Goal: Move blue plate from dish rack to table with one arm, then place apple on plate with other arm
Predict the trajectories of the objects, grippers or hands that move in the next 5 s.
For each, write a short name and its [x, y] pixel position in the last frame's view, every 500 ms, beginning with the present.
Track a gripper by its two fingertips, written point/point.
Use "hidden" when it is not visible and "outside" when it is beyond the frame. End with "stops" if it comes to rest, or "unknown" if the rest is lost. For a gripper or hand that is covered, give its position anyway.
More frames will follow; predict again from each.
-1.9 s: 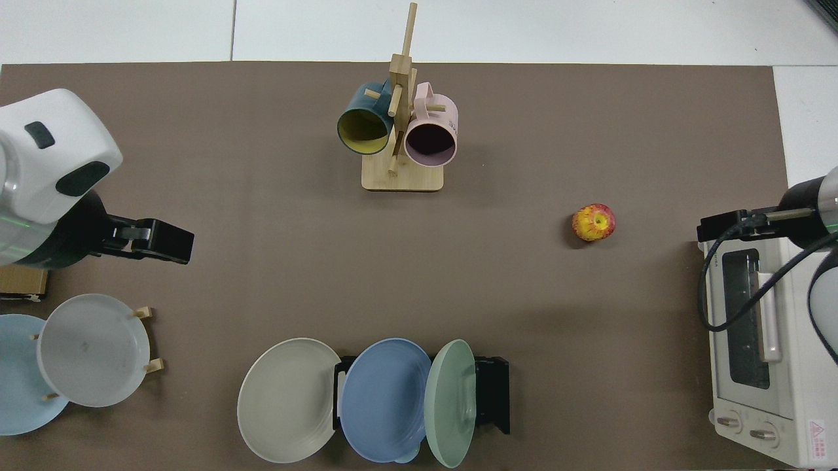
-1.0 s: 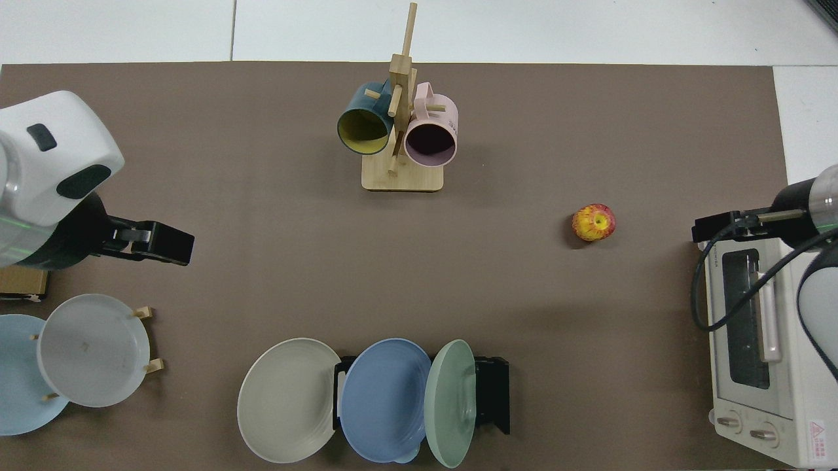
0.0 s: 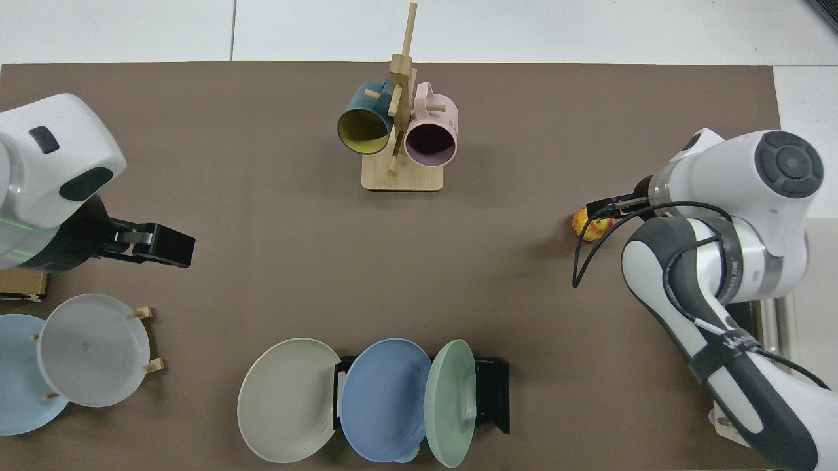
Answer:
blue plate: [388, 400] [388, 400] [388, 400] [388, 400] [388, 400] [382, 395] [348, 338] [311, 269] [315, 250] [356, 245] [393, 251]
red-yellow apple: [593, 222] [593, 222] [593, 222] [593, 222] [593, 222] [593, 222] [598, 214] [623, 209] [633, 209] [625, 211] [615, 215]
robot's left gripper: [185, 260]/[104, 252] [254, 301]/[184, 289] [332, 360]/[273, 348] [366, 378]/[313, 367] [388, 397]/[342, 386] [368, 393]/[358, 391] [329, 343]/[321, 342] [282, 267]/[275, 267] [289, 245]/[284, 245] [330, 243]/[326, 244] [370, 250]/[365, 251]
robot's right gripper: [643, 208]/[595, 214] [621, 215]/[576, 222] [618, 221]/[574, 227] [617, 221]/[573, 227] [611, 221]/[576, 226] [610, 221]/[576, 226] [611, 212]/[576, 217] [639, 208]/[599, 215] [652, 208]/[610, 215] [643, 210]/[601, 217] [633, 216]/[594, 222]

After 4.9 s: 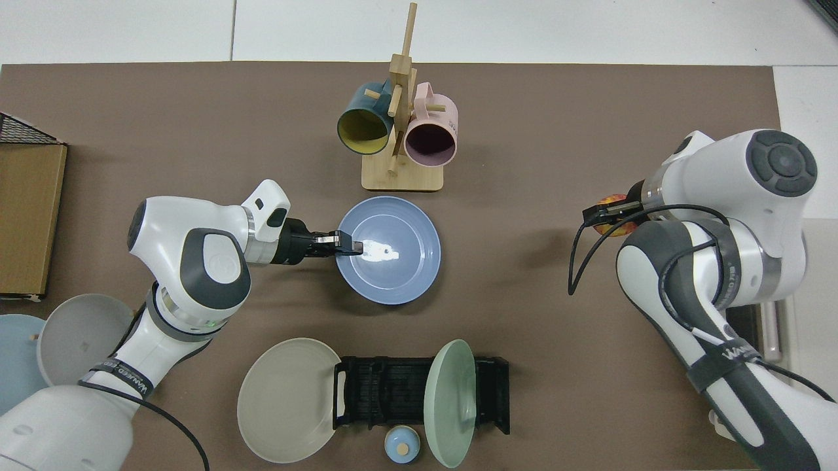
blue plate: [389, 250] [406, 254] [417, 256] stops
red-yellow apple: [617, 216] [610, 213] [580, 217] [490, 247] [430, 267] [422, 269] [420, 282] stops
robot's left gripper: [365, 250]/[361, 251] [381, 254]/[367, 256] [366, 258]/[337, 257] [284, 244]/[225, 237] [221, 249]/[146, 238] [187, 261]/[105, 252] [171, 258]/[88, 252] [158, 256]/[76, 251] stops
robot's right gripper: [633, 216]/[595, 221] [623, 209]/[583, 216] [554, 231]/[512, 235] [463, 266]/[420, 268] [443, 271]/[405, 273] [439, 269]/[402, 270] [444, 269]/[399, 271] [442, 265]/[395, 267] [532, 234]/[477, 233] [689, 239]/[624, 244] [778, 260]/[708, 268]

